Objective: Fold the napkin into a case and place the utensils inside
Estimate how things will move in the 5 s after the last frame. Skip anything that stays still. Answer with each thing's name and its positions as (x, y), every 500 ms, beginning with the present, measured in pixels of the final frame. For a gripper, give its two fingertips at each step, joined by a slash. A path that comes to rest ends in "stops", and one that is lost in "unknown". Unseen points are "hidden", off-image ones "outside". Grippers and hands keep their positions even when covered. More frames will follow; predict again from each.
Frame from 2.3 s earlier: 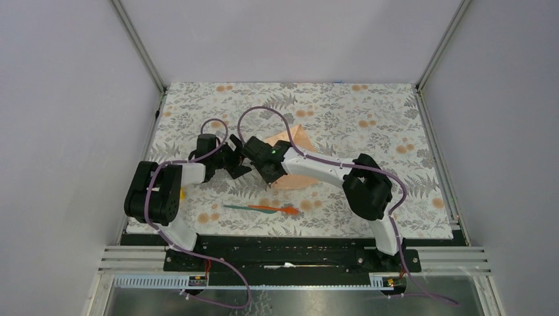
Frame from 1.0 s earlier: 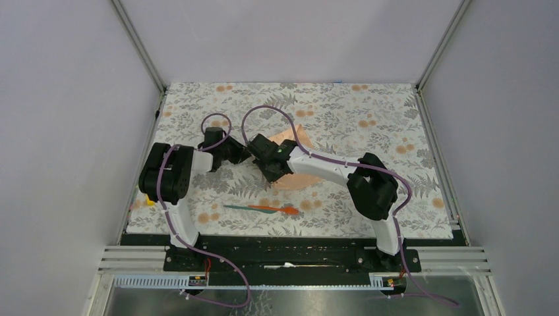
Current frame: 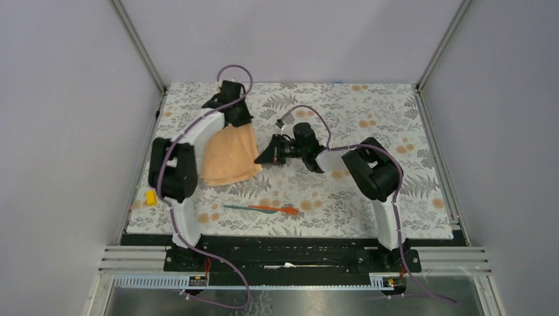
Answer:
orange napkin: (231, 155) (243, 154) (256, 153) (264, 152) (264, 152) (264, 152) (265, 152) (268, 154) (275, 156) (283, 158) (288, 157)
robot's left gripper: (248, 120)/(248, 120) (284, 128)/(287, 128) (268, 137)/(283, 134) (283, 175)/(291, 177) (279, 177)/(286, 179) (285, 178)/(285, 178) (286, 178)/(289, 179) (279, 163)/(288, 165) (262, 160)/(271, 161) (255, 153)/(263, 152) (268, 144)/(273, 139)
robot's right gripper: (254, 162)/(254, 162) (283, 171)/(284, 172) (288, 175)/(294, 179) (294, 180)/(296, 181) (291, 180)/(293, 182) (290, 180)/(291, 180) (290, 179)/(291, 180) (289, 176)/(294, 179) (286, 180)/(287, 181) (316, 178)/(316, 178) (322, 141)/(335, 143)

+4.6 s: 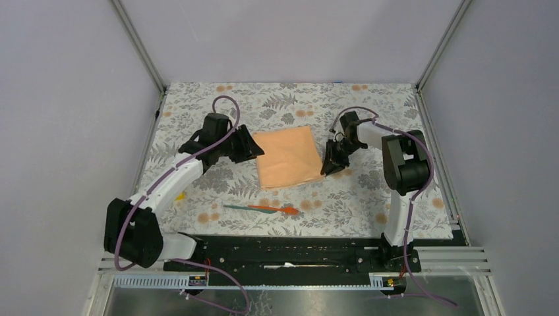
robot's left gripper: (257, 156)/(264, 152) (269, 140)/(273, 136) (262, 135)/(264, 134) (257, 137)/(259, 136) (253, 130)/(261, 124) (250, 145)/(260, 138) (244, 142)/(255, 136) (233, 148)/(248, 140) (216, 150)/(230, 140) stops
robot's right gripper: (322, 174)/(325, 175) (311, 130)/(323, 134) (297, 130)/(301, 133) (299, 127)/(304, 131) (299, 137)/(309, 142) (306, 182)/(317, 186) (317, 161)/(327, 165) (293, 166)/(312, 160) (272, 187)/(283, 180) stops

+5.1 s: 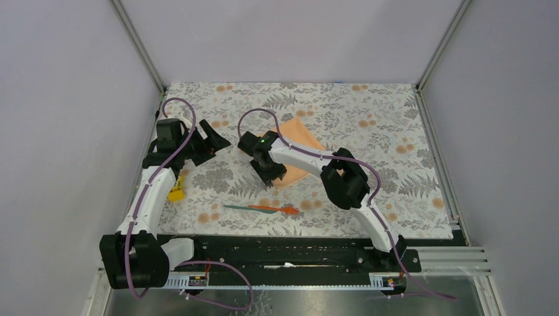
robot's left gripper: (215, 154)/(229, 143) (215, 153)/(229, 143) (213, 153)/(227, 142) (214, 155)/(228, 144) (219, 159)/(231, 147) (218, 158)/(230, 146) (217, 157)/(229, 146) (222, 164)/(234, 151) (251, 170)/(259, 154) (258, 163)/(263, 149) (260, 155)/(263, 147)
robot's right gripper: (273, 185)/(280, 179) (272, 187)/(280, 180) (276, 184)/(277, 184) (277, 183)/(277, 183) (272, 186)/(283, 178) (271, 183)/(280, 178) (275, 181)/(278, 180) (278, 179)/(278, 179) (286, 177)/(286, 177) (285, 170)/(285, 170) (285, 170)/(285, 170)

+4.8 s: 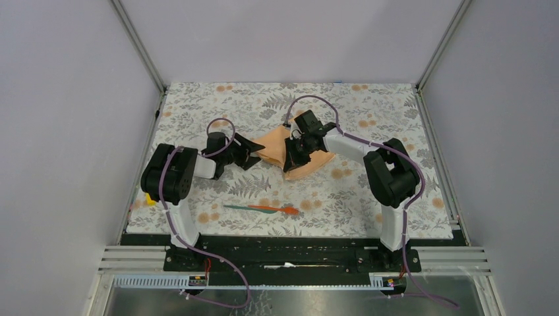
orange napkin: (293, 149) (289, 154) (285, 158) (285, 160) (286, 160) (288, 161) (289, 160) (291, 159) stops
robot's left gripper: (259, 158)/(263, 146) (256, 153)/(257, 150) (241, 149)/(241, 149) (250, 143)/(250, 143) (262, 143)/(262, 143) (266, 146)/(266, 146) (266, 141)/(266, 141) (269, 141)/(269, 141) stops
robot's right gripper: (285, 171)/(285, 171) (284, 174)/(284, 174) (270, 185)/(270, 185) (279, 182)/(279, 182) (286, 182)/(286, 182) (291, 185)/(291, 185) (293, 180)/(293, 180) (294, 179)/(294, 179) (295, 177)/(299, 178) (286, 154)/(297, 154) (278, 150)/(282, 150)

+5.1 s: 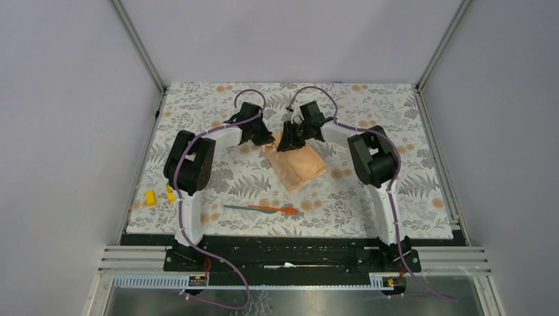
robot's left gripper: (273, 139)/(273, 139) (271, 136)/(276, 132) (262, 123)/(265, 121) (268, 132)/(269, 131) (275, 134)/(275, 134) (276, 134)/(277, 133) (276, 133)/(277, 132) (278, 127)/(279, 126) stops
robot's right gripper: (278, 150)/(280, 150) (279, 150)/(279, 150) (281, 149)/(281, 149) (283, 148)/(283, 148) (285, 146)/(285, 146) (284, 134)/(291, 134) (283, 132)/(286, 132) (285, 131)/(285, 131) (282, 128)/(287, 128) (274, 134)/(281, 136) (270, 147)/(274, 149)

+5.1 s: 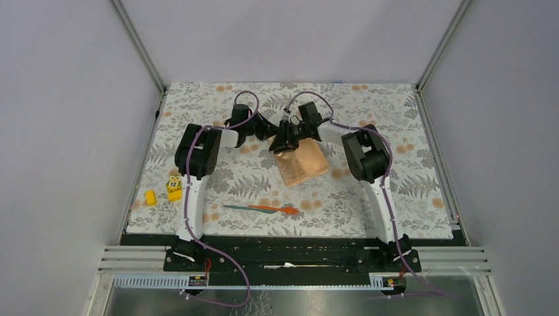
robot's right gripper: (270, 150)/(274, 152) (283, 171)/(289, 173) (293, 168)/(301, 169) (294, 173)/(299, 174) (304, 172)/(304, 172) (306, 171)/(306, 171) (308, 173)/(308, 173) (310, 170)/(312, 170) (286, 160)/(293, 161) (283, 177)/(288, 178) (284, 171)/(288, 173)

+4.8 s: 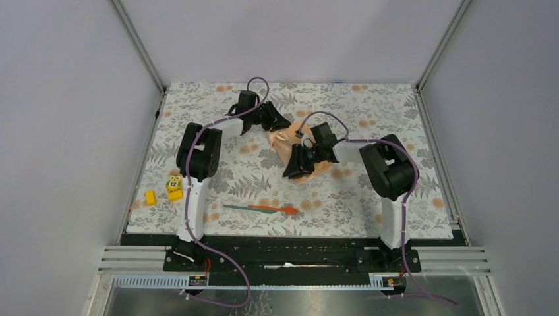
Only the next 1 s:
robot's right gripper: (284, 175)/(289, 176) (287, 167)/(290, 168) (295, 183)/(296, 184)

